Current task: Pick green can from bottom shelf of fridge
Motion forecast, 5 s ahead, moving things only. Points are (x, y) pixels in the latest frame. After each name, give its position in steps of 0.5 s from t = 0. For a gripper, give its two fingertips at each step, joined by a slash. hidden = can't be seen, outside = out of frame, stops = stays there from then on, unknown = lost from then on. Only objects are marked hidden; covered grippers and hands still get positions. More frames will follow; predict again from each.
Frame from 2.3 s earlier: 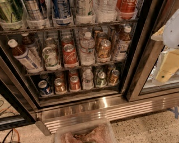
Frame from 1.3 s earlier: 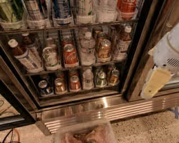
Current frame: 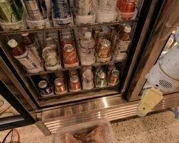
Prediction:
robot gripper with yellow fingers: (140, 115)/(146, 77) (132, 114)/(139, 86) (124, 114)/(133, 95) (117, 115)/(127, 102) (115, 116)/(123, 104) (109, 114)/(117, 106) (106, 110)/(113, 105) (104, 111)/(111, 106) (100, 110)/(107, 106) (96, 109)/(102, 105) (93, 106)/(99, 103)

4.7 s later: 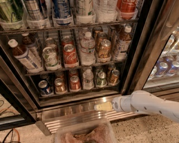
robot gripper with yellow fingers: (95, 108)/(101, 104) (93, 106)/(99, 102) (91, 105)/(97, 101) (92, 99)/(98, 97) (92, 95)/(99, 93) (93, 91)/(101, 89) (93, 89)/(103, 87) (93, 87)/(104, 84) (93, 85)/(106, 82) (94, 84)/(107, 80) (95, 82)/(108, 78)

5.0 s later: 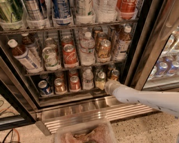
green can: (99, 72) (99, 72) (98, 71) (98, 71) (98, 71) (98, 71) (98, 71) (99, 72) (99, 72) (99, 74) (100, 76)
robot gripper with yellow fingers: (95, 82)/(108, 78) (95, 80)/(108, 77) (94, 77)/(108, 75) (95, 77)/(108, 75) (96, 77)/(107, 75) (96, 77)/(107, 75) (96, 78)/(107, 76) (96, 78)/(107, 76) (96, 78)/(106, 76) (96, 78)/(106, 77) (95, 80)/(105, 78)

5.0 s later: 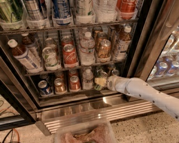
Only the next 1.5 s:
green can: (101, 81) (100, 87) (99, 92) (99, 96)
robot gripper with yellow fingers: (95, 80)/(105, 78) (94, 85)/(104, 83) (93, 91)/(102, 88) (93, 94)/(102, 92)

